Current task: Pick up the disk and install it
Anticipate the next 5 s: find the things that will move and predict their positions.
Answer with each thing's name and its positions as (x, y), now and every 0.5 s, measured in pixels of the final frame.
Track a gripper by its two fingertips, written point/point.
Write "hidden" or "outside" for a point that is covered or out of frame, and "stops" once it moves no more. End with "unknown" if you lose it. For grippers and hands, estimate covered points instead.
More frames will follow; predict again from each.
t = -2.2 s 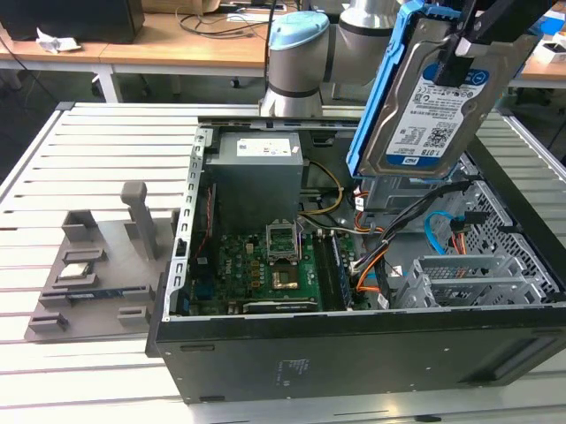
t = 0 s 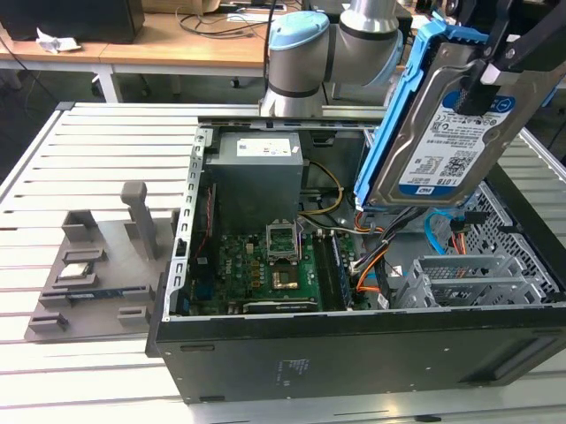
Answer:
hard disk in blue caddy: (459, 119) (468, 132) (475, 143) (480, 154) (484, 162) (485, 163) (485, 165) (486, 167) (487, 169) (488, 175) (487, 180)
black two-finger gripper: (470, 113)/(463, 101) (480, 127)/(474, 115) (489, 140)/(482, 127) (497, 151)/(489, 137) (502, 160)/(494, 146) (503, 163)/(495, 148) (503, 165)/(495, 151) (504, 167)/(496, 153) (505, 170)/(497, 156) (506, 175)/(498, 161) (504, 181)/(496, 167)

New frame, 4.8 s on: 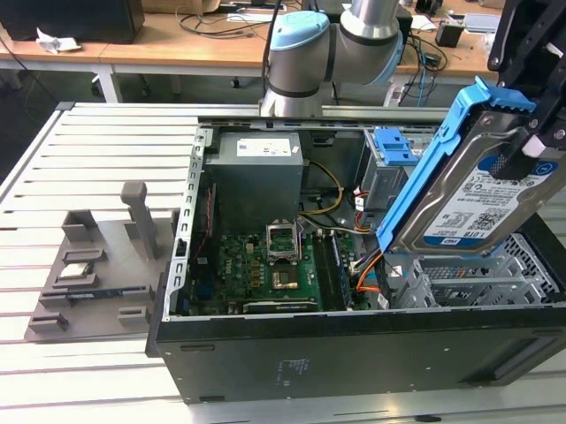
hard disk in blue caddy: (488, 178) (484, 185) (480, 192) (476, 200) (472, 207) (469, 212) (465, 218) (462, 223) (466, 224) (478, 217) (497, 210)
black two-finger gripper: (506, 178)/(498, 163) (502, 186)/(494, 172) (498, 195)/(490, 180) (494, 204)/(486, 190) (490, 212)/(482, 198) (487, 217)/(479, 203) (483, 223)/(476, 209) (480, 228)/(473, 215) (484, 229)/(477, 215) (498, 222)/(490, 208) (519, 213)/(510, 200)

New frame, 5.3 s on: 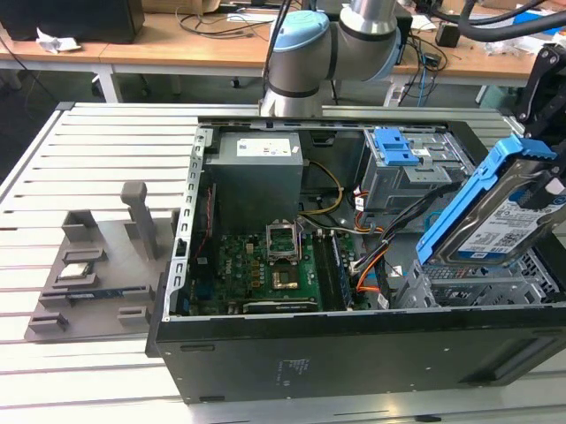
hard disk in blue caddy: (508, 205) (511, 205) (514, 206) (517, 206) (518, 208) (516, 212) (509, 221) (501, 230) (492, 237) (479, 252) (459, 280)
black two-finger gripper: (532, 208)/(523, 195) (534, 208)/(526, 196) (537, 209)/(529, 197) (540, 210)/(532, 197) (542, 212)/(533, 199) (539, 216)/(530, 203) (531, 225)/(523, 213) (522, 235)/(514, 222) (512, 240)/(504, 228) (503, 244)/(493, 228) (495, 249)/(477, 223)

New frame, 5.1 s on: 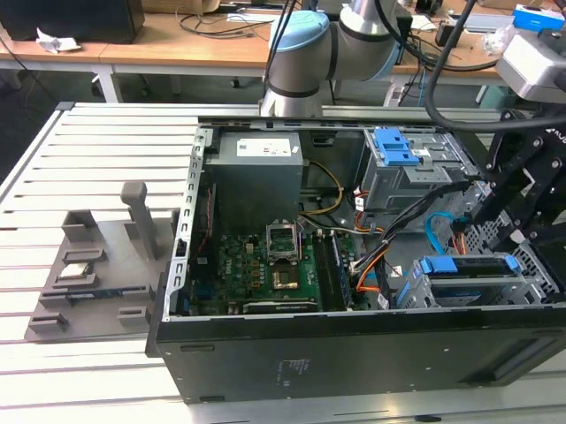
black two-finger gripper: (493, 250)/(474, 222) (492, 241)/(477, 221) (490, 233)/(479, 220) (488, 224)/(482, 219) (482, 216)/(476, 211) (478, 213)/(473, 208) (478, 217)/(472, 212) (478, 222)/(471, 216) (480, 227)/(469, 220) stops

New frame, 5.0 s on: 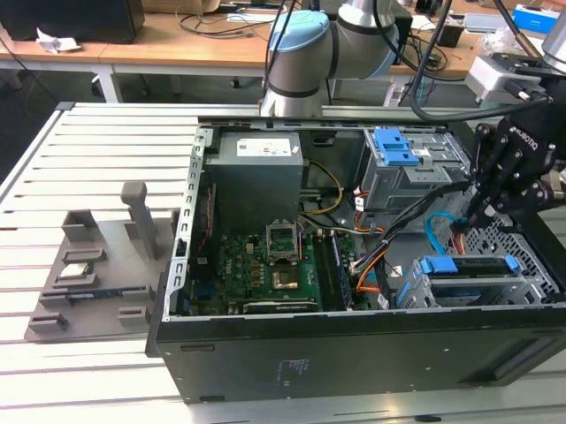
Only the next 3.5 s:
black two-finger gripper: (476, 227)/(468, 223) (475, 227)/(468, 223) (482, 242)/(475, 238) (489, 255)/(482, 250) (490, 260)/(483, 255) stops

